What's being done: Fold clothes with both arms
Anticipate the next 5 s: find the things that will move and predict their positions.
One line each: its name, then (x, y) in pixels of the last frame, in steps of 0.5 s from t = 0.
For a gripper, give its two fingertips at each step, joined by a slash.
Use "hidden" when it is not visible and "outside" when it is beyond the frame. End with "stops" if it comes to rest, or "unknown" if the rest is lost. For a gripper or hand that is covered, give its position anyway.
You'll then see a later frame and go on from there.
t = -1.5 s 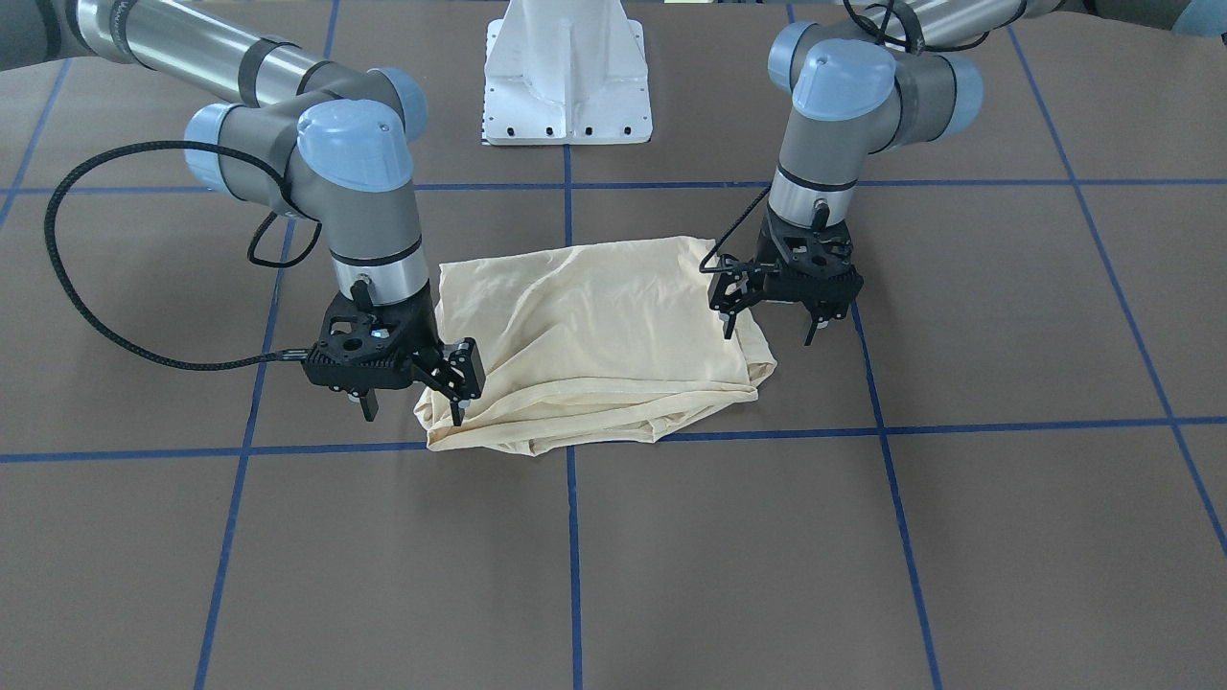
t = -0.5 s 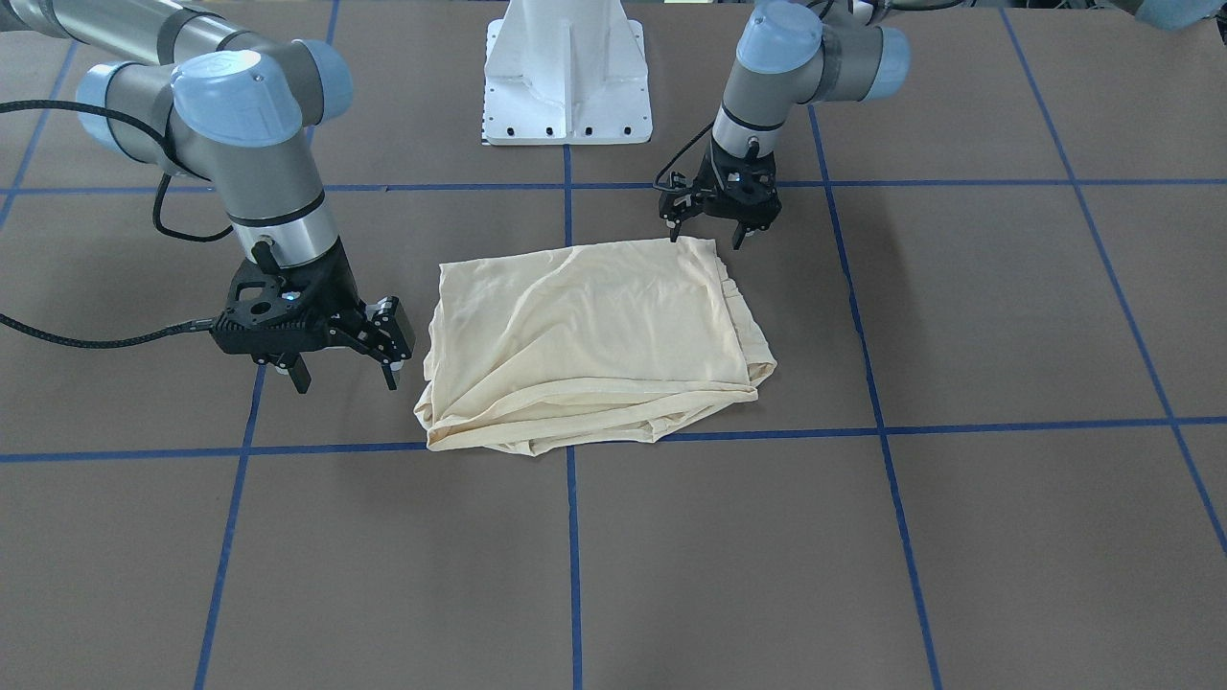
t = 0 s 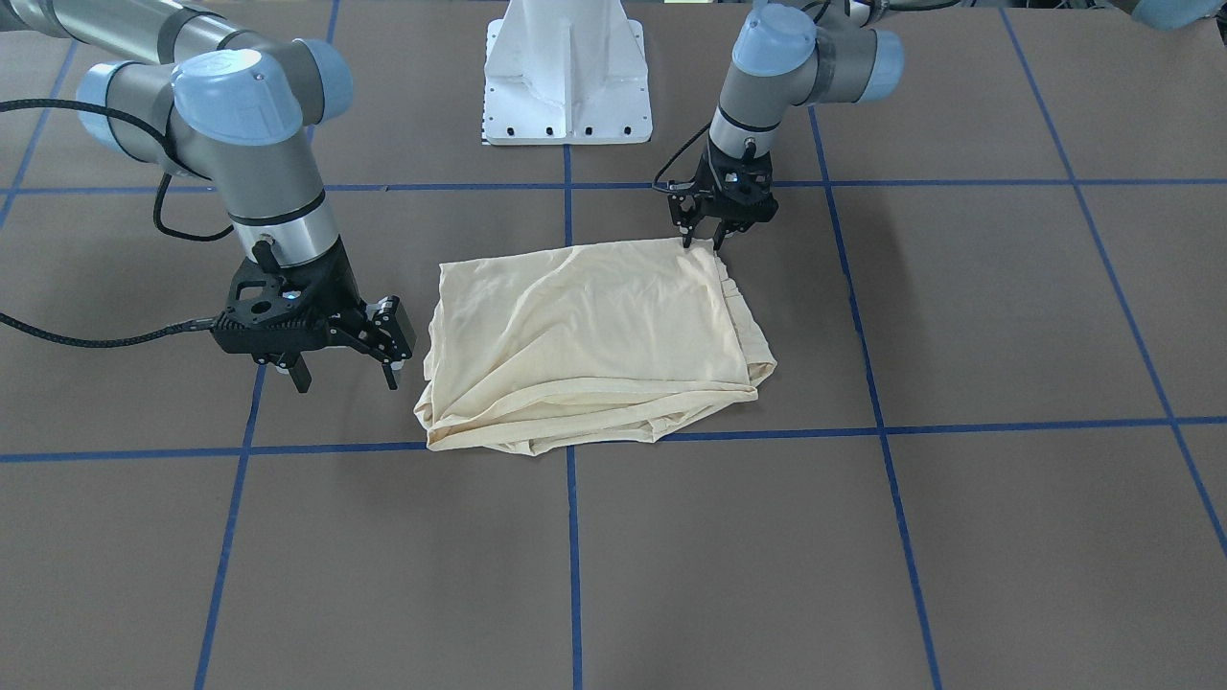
cream garment: (592, 345) (614, 357) (636, 369) (662, 395) (698, 461) (707, 472) stops
robot's left gripper: (710, 250)/(689, 247) (699, 249)/(699, 249) (737, 290)/(736, 290) (834, 405)/(834, 405) (837, 566)/(837, 566) (887, 596)/(846, 590) (946, 553)/(862, 533) (948, 543)/(865, 524) stops
robot's right gripper: (393, 385)/(311, 388) (393, 385)/(311, 388) (394, 386)/(312, 389) (395, 386)/(314, 389) (398, 384)/(316, 388) (445, 389)/(367, 389) (586, 412)/(514, 398) (622, 400)/(566, 387) (616, 395)/(574, 385) stops

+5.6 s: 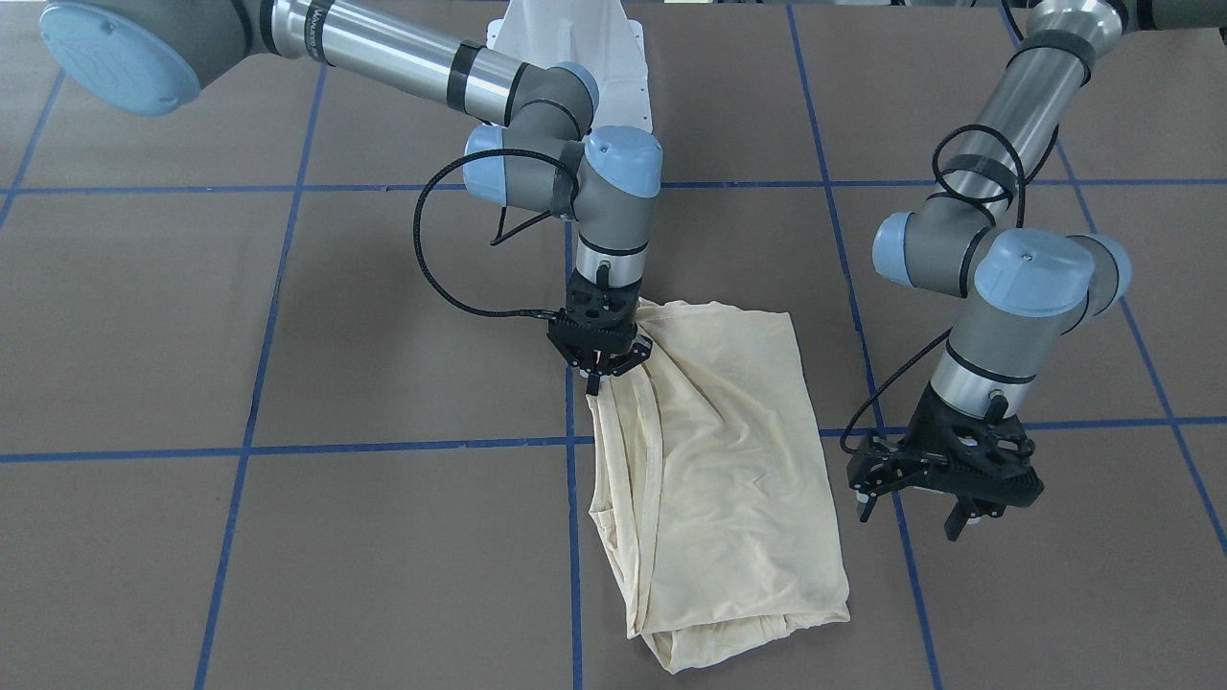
cream garment: (713, 477) (713, 476) (645, 442) (617, 426) (600, 415) (585, 404) stops
robot's left gripper: (945, 536)/(863, 518) (943, 535)/(862, 518) (934, 531)/(854, 515) (929, 529)/(850, 513) (926, 527)/(846, 511) (926, 527)/(846, 511) (925, 527)/(846, 510) (925, 526)/(845, 510) (924, 526)/(845, 509) stops
robot's right gripper: (592, 391)/(592, 391) (581, 383)/(581, 383) (509, 355)/(509, 355) (476, 314)/(475, 314) (490, 302)/(463, 301) (551, 310)/(490, 307) (547, 311)/(497, 312) (526, 314)/(514, 314) (515, 312)/(512, 312) (466, 305)/(465, 305) (467, 310)/(443, 310)

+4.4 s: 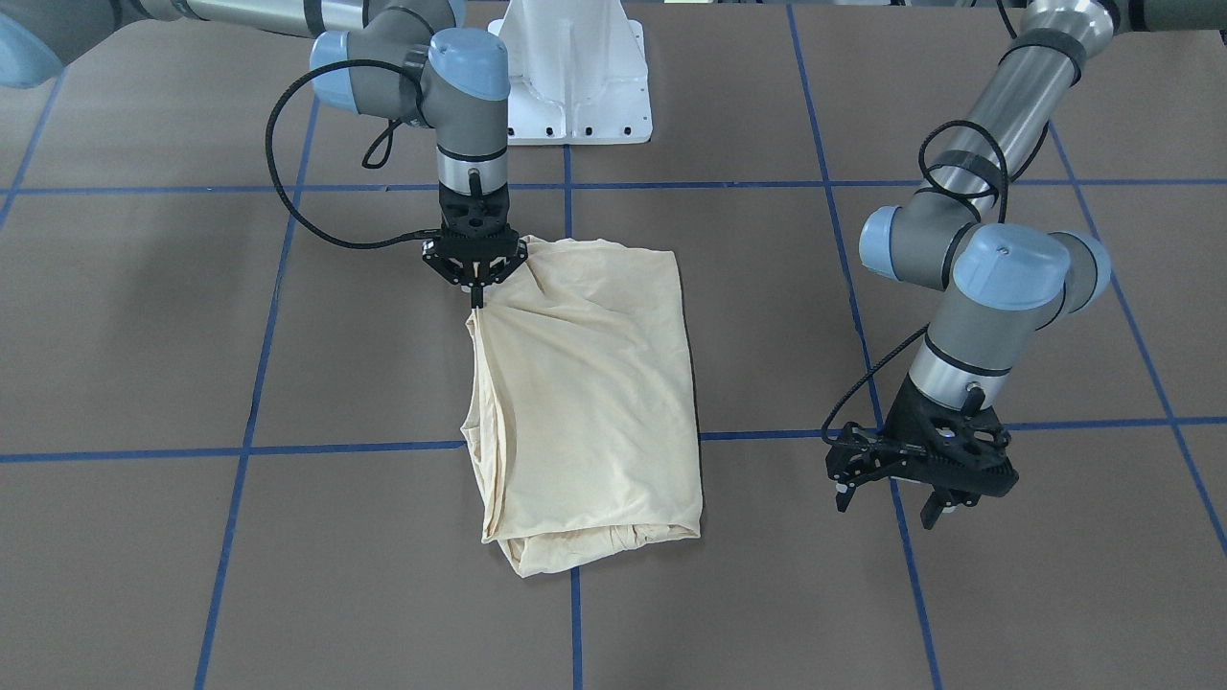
robot's left gripper: (921, 525)/(842, 508) (917, 523)/(839, 506) (880, 493)/(803, 473) (781, 351)/(709, 331) (700, 262)/(638, 251) (689, 261)/(636, 255) (679, 271)/(636, 265) (674, 272)/(641, 268) (674, 270)/(640, 266) (668, 265)/(639, 261) (652, 260)/(648, 260)
robot's right gripper: (479, 305)/(479, 305) (460, 307)/(453, 307) (477, 301)/(414, 304) (448, 264)/(374, 270) stops

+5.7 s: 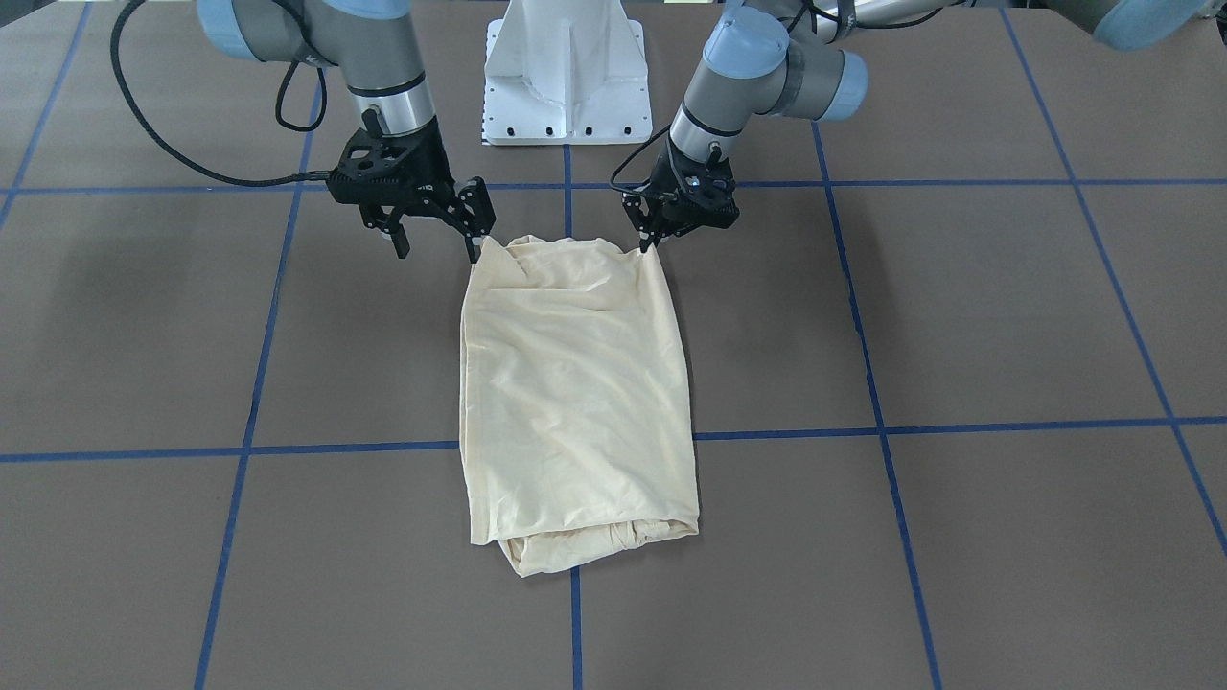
cream garment: (577, 402) (577, 402) (577, 402) (577, 402) (577, 402) (577, 402) (577, 401) (578, 395) (572, 358) (556, 289) (554, 295)
robot's left gripper: (645, 252)/(643, 252) (644, 252)/(643, 252) (644, 252)/(642, 252) (645, 252)/(643, 252) (645, 252)/(643, 252) (645, 252)/(643, 252) (645, 252)/(643, 251) (640, 245)/(638, 245) (633, 206)/(631, 206) (615, 118)/(613, 117) (625, 130)/(623, 130)
robot's right gripper: (489, 271)/(428, 264) (508, 295)/(447, 288) (501, 305)/(457, 301) (501, 308)/(458, 304) (506, 309)/(471, 306) (506, 307)/(477, 304) (495, 304)/(493, 304) (497, 301)/(495, 301) (486, 256)/(485, 256) (477, 161)/(476, 161) (475, 183)/(473, 183)

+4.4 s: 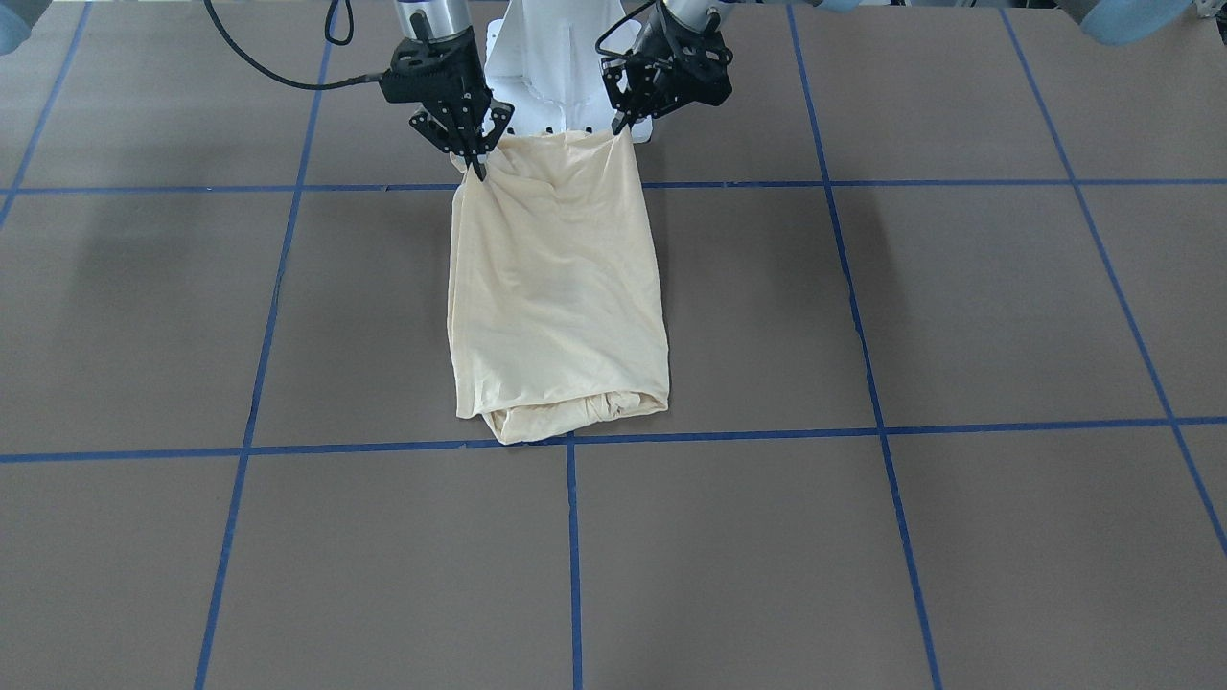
cream garment: (556, 288) (554, 294) (553, 300) (554, 317) (558, 343) (559, 355) (558, 357) (558, 358) stops
robot's left gripper: (618, 138)/(616, 137) (620, 117)/(618, 117) (636, 186)/(634, 186) (658, 258)/(655, 258) (662, 320)/(660, 320) (696, 344)/(663, 341) (772, 347)/(697, 331) (779, 346)/(704, 329) (782, 340)/(706, 322) stops
robot's right gripper: (480, 180)/(478, 180) (475, 166)/(473, 166) (472, 229)/(470, 229) (468, 289)/(466, 289) (485, 358)/(484, 358) (500, 403)/(470, 400) (561, 326)/(487, 326) (568, 302)/(544, 302) (571, 339)/(571, 339) (572, 426)/(572, 426) (570, 461)/(570, 461)

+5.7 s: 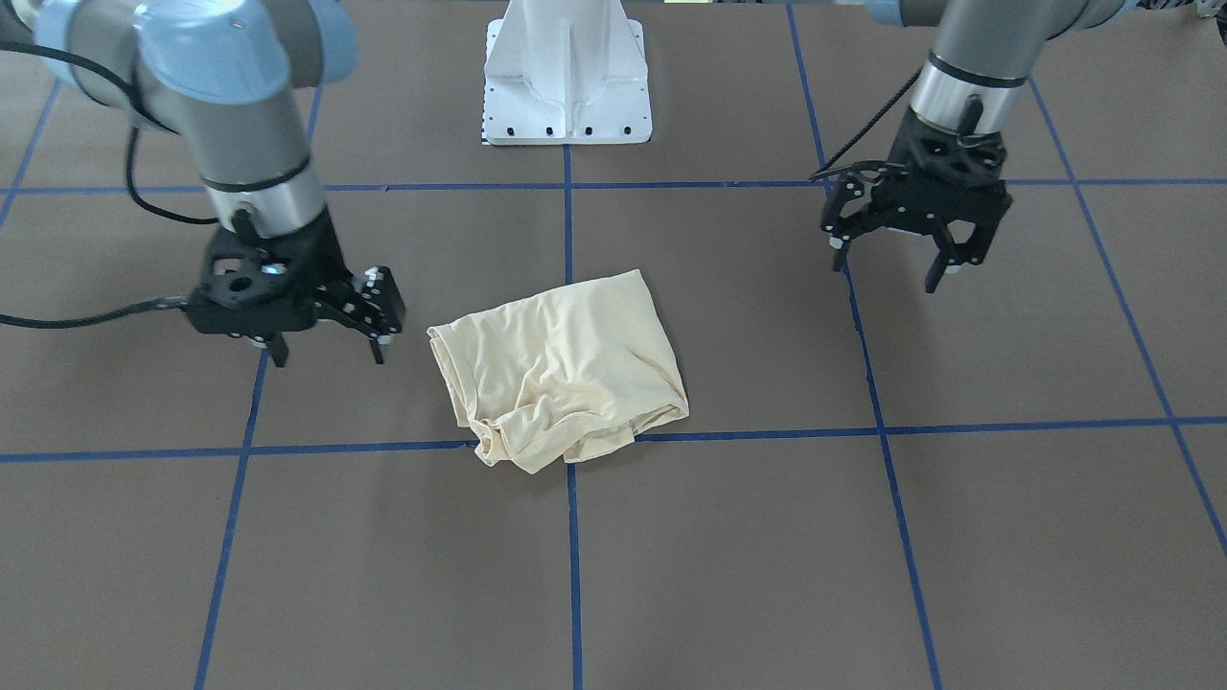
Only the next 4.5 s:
robot's left gripper: (916, 291)/(833, 271) (1194, 278)/(1090, 259) outside outside outside outside stops
robot's right gripper: (377, 362)/(294, 365) (40, 290)/outside outside outside outside outside outside stops

